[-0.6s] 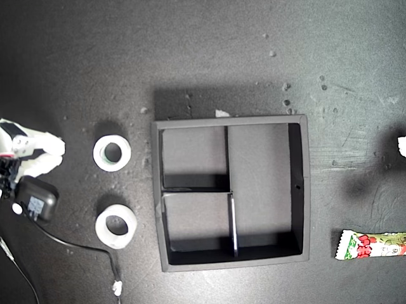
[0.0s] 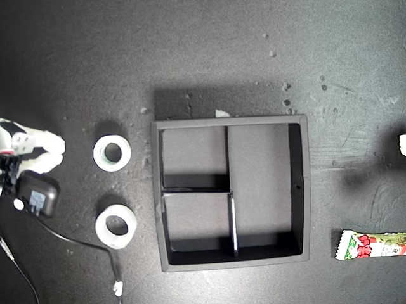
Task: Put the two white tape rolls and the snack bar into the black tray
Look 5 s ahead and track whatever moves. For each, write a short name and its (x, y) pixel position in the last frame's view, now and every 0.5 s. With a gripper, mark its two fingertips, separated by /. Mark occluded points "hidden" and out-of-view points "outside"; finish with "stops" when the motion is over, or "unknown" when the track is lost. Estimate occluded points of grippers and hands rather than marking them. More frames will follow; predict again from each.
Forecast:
small white tape roll: (112, 153) (112, 153) (112, 153) (108, 152) (103, 151) (98, 150) (140, 171) (206, 208) (204, 235) (198, 239) (199, 237)
left gripper: (64, 145)/(62, 157) (84, 158)/(75, 175) (104, 172)/(89, 193) (107, 168)/(91, 186) (105, 160)/(90, 172) (104, 152)/(89, 159) (144, 171)/(130, 175) (209, 206)/(193, 208) (207, 235)/(192, 234) (202, 239)/(187, 236) (218, 232)/(188, 236)
right gripper: (400, 139)/(402, 150) (392, 134)/(391, 146) (384, 128)/(381, 141) (386, 131)/(381, 150) (392, 135)/(384, 162) (397, 140)/(386, 175) (388, 188)/(390, 222) (358, 241)/(372, 271) (372, 231)/(386, 269) (379, 224)/(391, 255) (386, 232)/(393, 251)

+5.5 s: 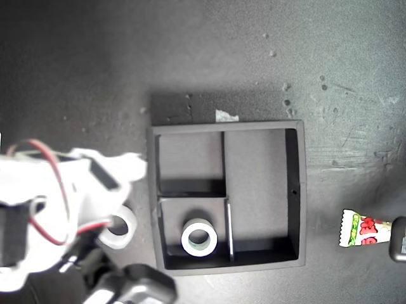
large white tape roll: (116, 226) (116, 226) (114, 226) (111, 226) (105, 216) (144, 199) (180, 187) (191, 178) (200, 170) stops
green wrapped snack bar: (395, 232) (382, 214) (343, 202) (297, 193) (274, 187) stops
left gripper: (145, 166)/(121, 187) (104, 184)/(85, 229) (102, 201)/(85, 236) (109, 217)/(94, 234) (108, 214)/(92, 223) (148, 198)/(132, 204) (163, 180)/(148, 188) (140, 161)/(127, 175) (117, 147)/(107, 165) (91, 150)/(85, 165) (66, 153)/(63, 165)
right gripper: (391, 224)/(395, 240) (377, 210)/(383, 219) (333, 203)/(339, 212) (281, 198)/(287, 207) (252, 192)/(263, 203) (289, 209)/(299, 219) (333, 211)/(340, 222) (361, 192)/(364, 205) (383, 173)/(383, 186) (384, 149)/(383, 162) (385, 126)/(383, 137)

